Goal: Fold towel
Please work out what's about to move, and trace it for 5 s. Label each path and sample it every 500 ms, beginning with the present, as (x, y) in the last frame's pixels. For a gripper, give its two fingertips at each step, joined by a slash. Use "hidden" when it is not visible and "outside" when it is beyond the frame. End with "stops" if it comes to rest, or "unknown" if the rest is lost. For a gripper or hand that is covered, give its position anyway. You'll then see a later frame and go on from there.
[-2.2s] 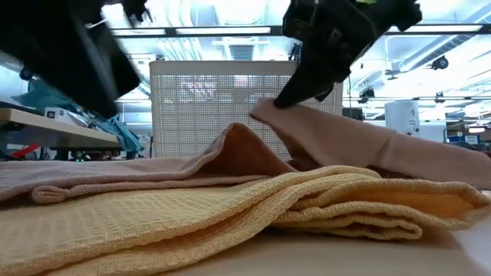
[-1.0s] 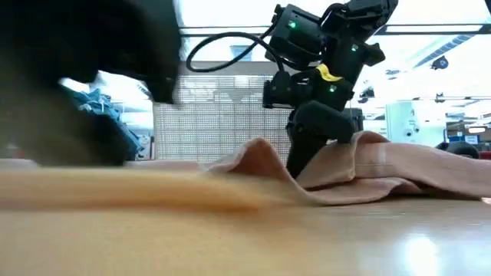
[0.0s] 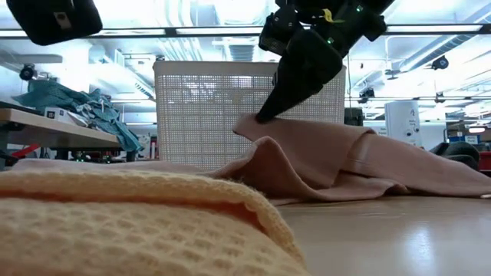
pink checked towel: (284, 163) (288, 156) (290, 153) (292, 150) (322, 126) (325, 117) (326, 122) (323, 132) (319, 146) (275, 139) (262, 138)
yellow waffle towel: (123, 236) (123, 236) (123, 236) (123, 236) (123, 236) (123, 236) (123, 236) (123, 236) (141, 234) (146, 234) (146, 234)
left gripper: outside (153, 32)/(146, 29) (162, 41)/(155, 38) (170, 50)/(164, 46) (213, 42)/(207, 40) (210, 67)/(205, 64) (205, 130)/(200, 126) (146, 164)/(149, 159) (101, 180)/(114, 171) (143, 102)/(151, 95) (172, 82)/(177, 77)
right gripper: (261, 122)/(256, 117) (259, 100)/(255, 97) (264, 90)/(259, 87) (269, 81)/(264, 77) outside outside outside (311, 18)/(308, 13) (336, 45)/(332, 38) (341, 58)/(332, 54) (330, 74)/(302, 78)

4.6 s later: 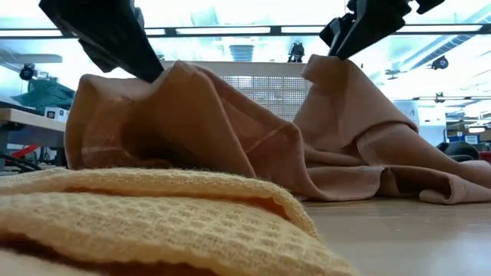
pink checked towel: (265, 136) (261, 138) (257, 140) (265, 140) (276, 137) (276, 135) (276, 133) (279, 128) (283, 121) (288, 115) (246, 109)
left gripper: (156, 82)/(162, 76) (176, 82)/(181, 77) (179, 79)/(183, 74) (170, 84)/(175, 77) (173, 87)/(179, 78) (186, 79)/(191, 72) (200, 72)/(204, 67) outside outside outside outside
right gripper: (341, 59)/(331, 57) (327, 77)/(295, 83) (260, 119)/(243, 103) (231, 96)/(225, 81) (233, 61)/(229, 56) (229, 53)/(225, 48) (225, 44)/(221, 39) outside outside outside (292, 75)/(288, 66)

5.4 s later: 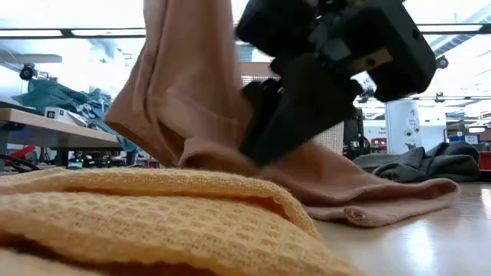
pink checked towel: (234, 115) (222, 111) (215, 111) (211, 111) (211, 111) (223, 104) (244, 93) (264, 81) (255, 86) (241, 110) (247, 135)
right gripper: (259, 164)/(242, 152) (239, 144)/(235, 140) (299, 59)/(295, 54) (312, 47)/(307, 42) (254, 145)/(248, 138) outside outside outside outside outside outside

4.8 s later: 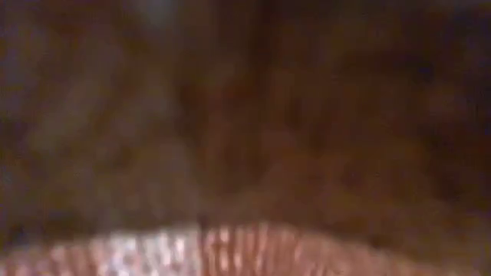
pink checked towel: (245, 130) (250, 141) (252, 151) (244, 161) (238, 169) stops
left gripper: outside outside (74, 74)/(80, 70) (33, 80)/(41, 77) (0, 84)/(9, 83) outside outside outside outside outside outside
right gripper: outside outside (459, 68)/(453, 64) (477, 82)/(467, 78) (489, 94)/(479, 89) outside outside outside outside outside outside

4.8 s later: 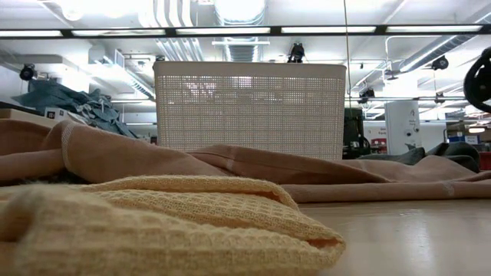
pink checked towel: (236, 168) (236, 167) (238, 167) (246, 163) (248, 163) (249, 163) (245, 146) (236, 94) (246, 90) (249, 104) (252, 103)
yellow waffle towel: (151, 232) (151, 232) (151, 232) (148, 233) (141, 235) (138, 236) (124, 239) (106, 243) (104, 243) stops

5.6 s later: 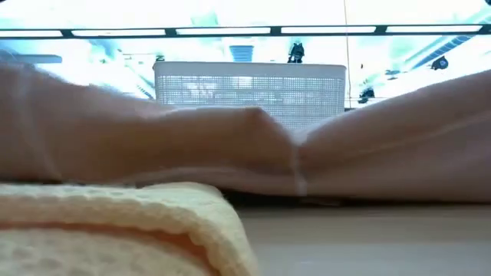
pink checked towel: (249, 150) (253, 193) (253, 193) (253, 193) (253, 193) (253, 193) (237, 181) (208, 159) (197, 150) (206, 154) (215, 165)
right gripper: outside outside outside outside outside outside outside (465, 97)/(453, 90) (455, 114)/(445, 110) (428, 152)/(422, 149) (402, 169)/(394, 165)

